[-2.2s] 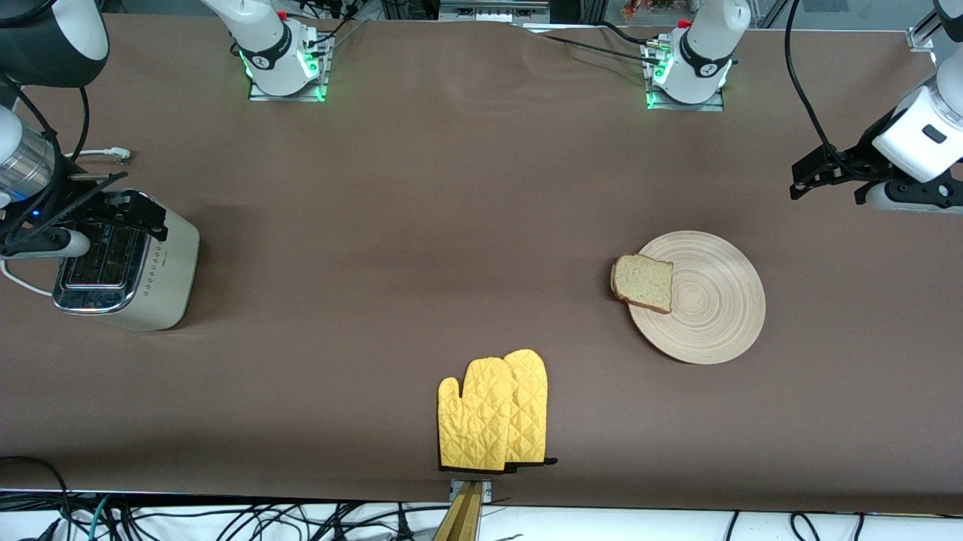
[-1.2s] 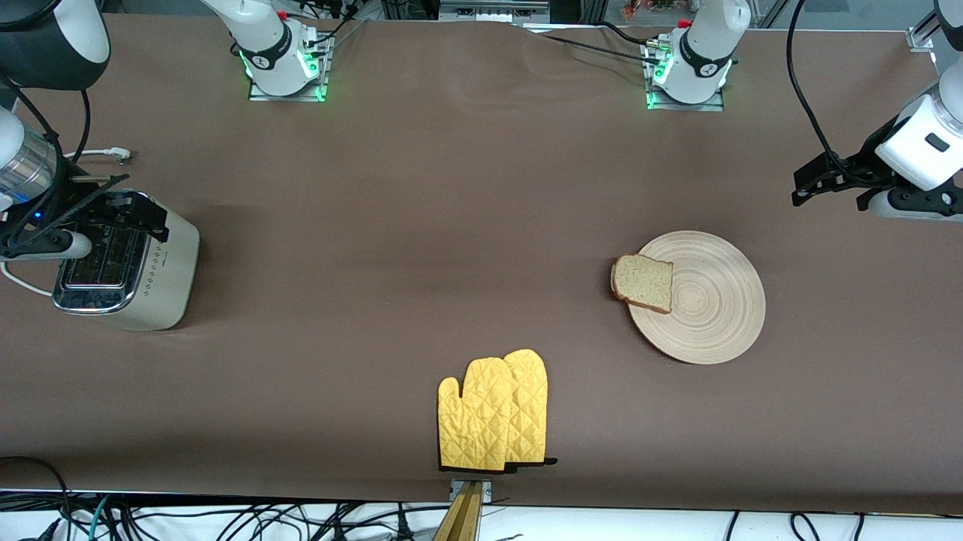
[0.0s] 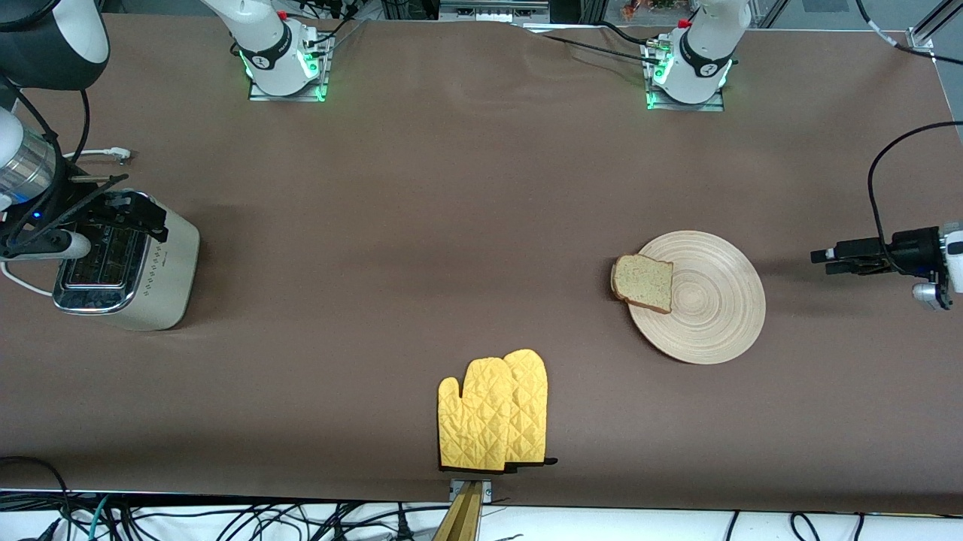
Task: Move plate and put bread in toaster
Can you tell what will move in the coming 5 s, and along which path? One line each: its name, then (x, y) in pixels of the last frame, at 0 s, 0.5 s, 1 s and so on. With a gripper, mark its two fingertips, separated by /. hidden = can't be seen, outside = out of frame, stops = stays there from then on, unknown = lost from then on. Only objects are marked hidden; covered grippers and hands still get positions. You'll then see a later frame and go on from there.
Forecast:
round wooden plate: (695, 296) (695, 296) (695, 296) (692, 298) (667, 300) (601, 293) (529, 289) (487, 278) stops
slice of bread: (643, 283) (643, 283) (643, 283) (638, 287) (614, 291) (549, 280) (476, 280) (438, 269) stops
robot's left gripper: (811, 261)/(825, 271) (767, 272)/(771, 284) (747, 277)/(747, 284) (740, 281)/(740, 281) (719, 286)/(719, 286) (651, 288)/(651, 288) (577, 275)/(578, 276) (535, 262)/(538, 263) (561, 273)/(572, 280) (657, 275)/(675, 290) (747, 259)/(781, 270)
robot's right gripper: (103, 239)/(162, 237) (102, 239)/(161, 237) (102, 239)/(161, 237) (102, 239)/(161, 237) (102, 239)/(161, 237) (108, 240)/(167, 237) (151, 251)/(204, 247) (226, 266)/(270, 262) (279, 281)/(314, 282) (337, 279)/(367, 282) (383, 276)/(412, 280)

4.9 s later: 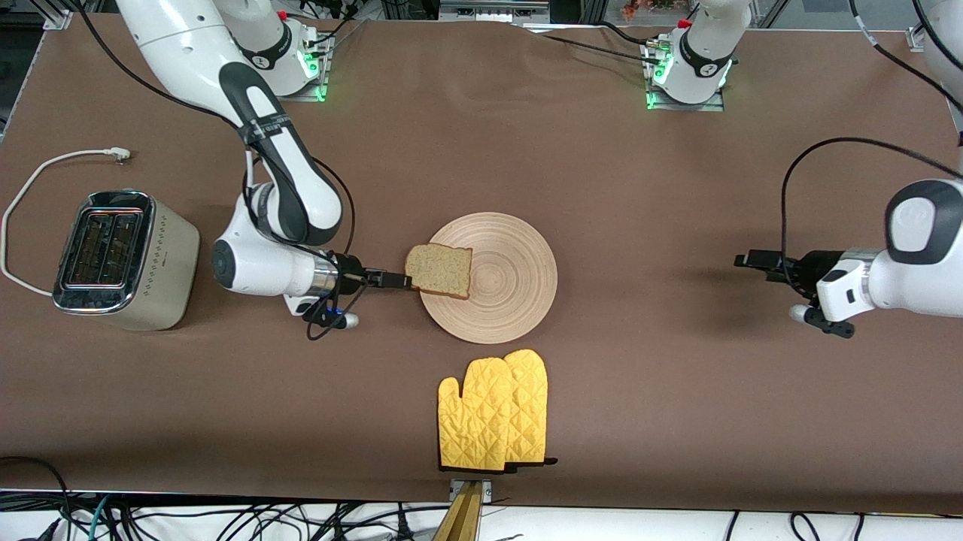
slice of bread: (439, 269) (439, 269) (440, 269) (444, 267) (444, 267) (444, 267) (444, 267) (443, 267) (407, 263) (397, 261) (383, 267)
robot's left gripper: (736, 263)/(767, 276) (746, 235)/(803, 239) (801, 204)/(865, 203) (785, 192)/(848, 194) (790, 194)/(851, 196) (788, 197)/(849, 199) stops
robot's right gripper: (378, 277)/(408, 281) (388, 274)/(416, 278) (398, 270)/(424, 273) (417, 269)/(422, 269) (419, 269)/(423, 270) (420, 269)/(422, 269) (420, 269)/(422, 269) (419, 269)/(422, 270) (386, 266)/(389, 265) (378, 264)/(381, 263) (364, 269)/(367, 268)

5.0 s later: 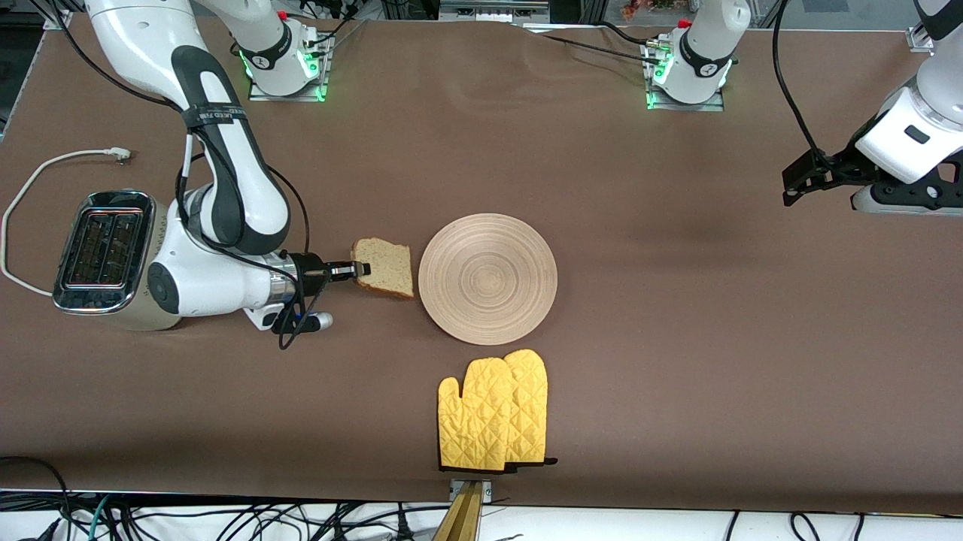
slice of bread: (382, 267) (326, 265) (235, 256) (142, 239) (91, 230) (89, 240) (96, 245) (103, 249) (110, 252) stops
robot's right gripper: (362, 269)/(365, 268) (306, 268)/(309, 267) (215, 260)/(220, 260) (114, 237)/(119, 237) (61, 226)/(67, 226) (64, 239)/(70, 240) (69, 247)/(74, 248) (87, 256)/(92, 257) (89, 262)/(110, 265) (63, 263)/(115, 271) (87, 273)/(138, 276)

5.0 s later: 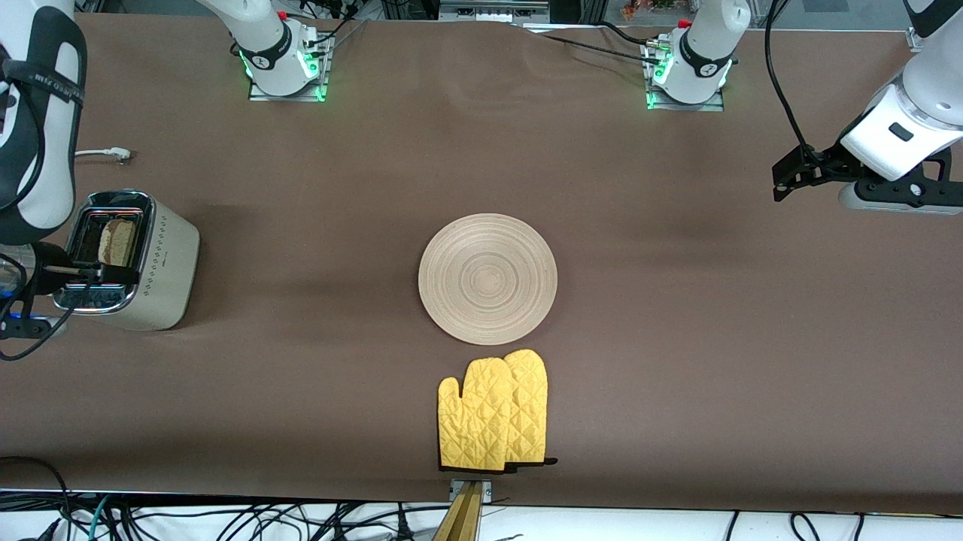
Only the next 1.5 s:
robot's right gripper: (84, 273)/(135, 276) (114, 270)/(167, 268) (100, 263)/(157, 256) (74, 233)/(132, 227)

